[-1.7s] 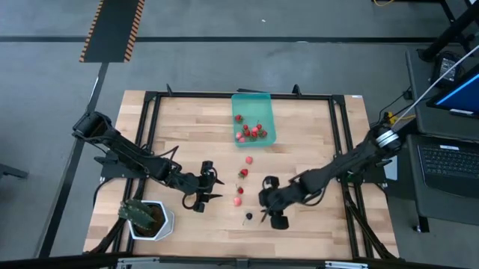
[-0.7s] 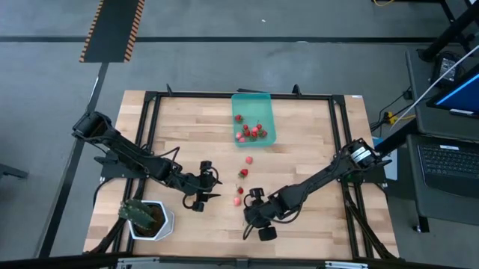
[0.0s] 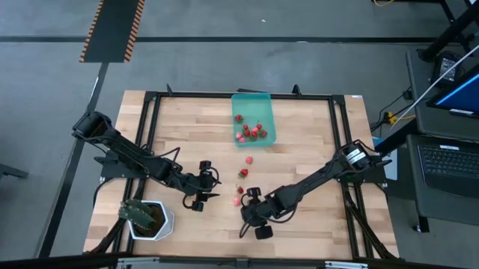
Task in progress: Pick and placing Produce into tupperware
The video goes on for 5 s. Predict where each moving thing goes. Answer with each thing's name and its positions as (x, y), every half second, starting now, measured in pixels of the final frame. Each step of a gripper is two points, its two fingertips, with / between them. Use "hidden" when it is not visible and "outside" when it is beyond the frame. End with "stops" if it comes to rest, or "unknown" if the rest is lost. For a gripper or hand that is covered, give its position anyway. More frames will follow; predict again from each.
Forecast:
robot's left gripper: (221, 184)/(220, 194) (221, 184)/(219, 194) (221, 184)/(219, 194) (221, 184)/(219, 194) (228, 184)/(227, 195) (234, 178)/(233, 188) (234, 181)/(232, 191) (237, 183)/(235, 191) (237, 183)/(235, 191) (237, 183)/(237, 184) (237, 183)/(237, 183)
robot's right gripper: (249, 220)/(247, 213) (249, 220)/(248, 213) (248, 218)/(247, 212) (241, 207)/(241, 200) (242, 190)/(243, 184) (241, 184)/(242, 179) (236, 180)/(237, 174) stops

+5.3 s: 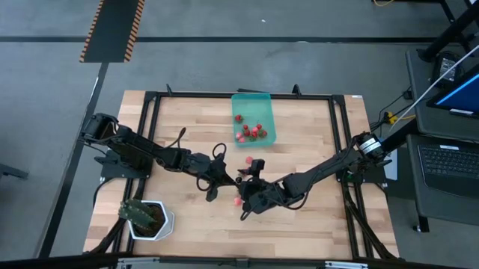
dark cherry: (239, 180) (236, 171) (233, 164) (236, 157) (239, 150) (246, 143) (255, 135) (254, 121) (254, 123) (253, 126) hidden
robot's left gripper: (236, 183)/(236, 183) (233, 173)/(233, 173) (231, 168)/(231, 168) (231, 168)/(231, 168) (236, 155)/(236, 155) (243, 141)/(243, 141) (254, 135)/(254, 135) (252, 127)/(252, 127) (251, 128)/(251, 128) (250, 127)/(251, 128) (252, 128)/(253, 132)
robot's right gripper: (236, 185)/(239, 171) (248, 182)/(251, 168) (260, 178)/(267, 165) (268, 179)/(273, 166) (272, 178)/(275, 166) (270, 176)/(273, 164) (266, 170)/(269, 158) stops

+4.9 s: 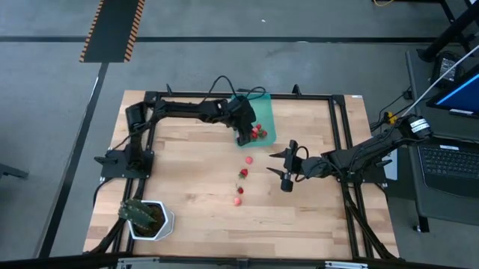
robot's left gripper: (253, 128)/(254, 132) (245, 135)/(245, 139) (229, 150)/(229, 153) (214, 162)/(214, 167) (209, 167)/(209, 170) (208, 168)/(208, 170) (208, 168)/(208, 171) (207, 163)/(208, 172) stops
robot's right gripper: (267, 168)/(269, 156) (266, 169)/(268, 157) (265, 172)/(266, 160) (265, 174)/(266, 162) (264, 179)/(264, 167) (259, 179)/(259, 167) (255, 170)/(255, 159) (252, 168)/(253, 157) (249, 167)/(251, 157) (249, 168)/(250, 157) (250, 160)/(250, 158)

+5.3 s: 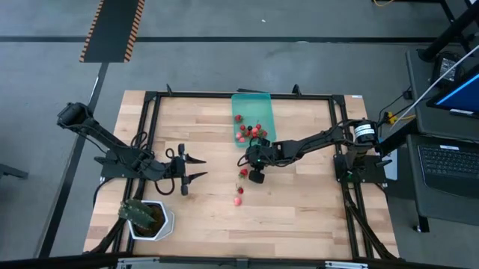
small pink fruit: hidden hidden (249, 158) (261, 161) (272, 166) (274, 170) (274, 157) (267, 136) (258, 122) stops
robot's right gripper: (249, 163)/(249, 161) (247, 160)/(247, 159) (250, 159)/(250, 157) (264, 162)/(264, 160) (272, 166)/(272, 164) (277, 176)/(276, 174) (275, 159)/(275, 157) (267, 137)/(267, 136) (258, 122)/(259, 121) stops

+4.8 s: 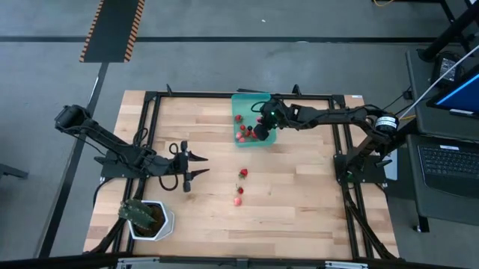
robot's left gripper: (209, 161)/(210, 169) (209, 161)/(210, 169) (209, 161)/(210, 169) (209, 161)/(210, 169) (209, 161)/(210, 169) (209, 161)/(210, 169) (210, 165)/(210, 174) (211, 164)/(211, 173) (224, 176)/(224, 185) (233, 190)/(231, 198) (237, 195)/(236, 203)
robot's right gripper: (259, 121)/(260, 120) (259, 121)/(260, 120) (259, 121)/(260, 119) (257, 122)/(261, 118) (255, 128)/(258, 123) (269, 147)/(271, 141) (278, 167)/(277, 159) (282, 172)/(282, 164) (282, 173)/(282, 166) stops

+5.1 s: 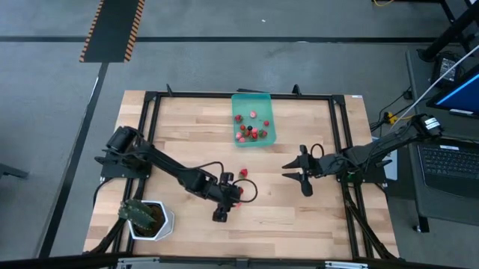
small pink fruit: (238, 203) (237, 204) (262, 208) (263, 208) (263, 208) (263, 208) (263, 208) (262, 209) (261, 211) (259, 211) (258, 205)
robot's left gripper: (236, 196)/(235, 205) (236, 199)/(235, 207) (238, 195)/(237, 203) (237, 196)/(235, 204) (233, 191)/(232, 198) (227, 190)/(226, 195) (224, 186)/(223, 192) (225, 192)/(224, 196) stops
robot's right gripper: (282, 175)/(282, 169) (282, 175)/(282, 168) (282, 175)/(282, 168) (284, 183)/(283, 177) (278, 194)/(277, 187) (274, 206)/(273, 199) (269, 211)/(269, 204) (266, 213)/(266, 206) (261, 216)/(261, 209) (261, 211)/(261, 210) (259, 207)/(259, 207)

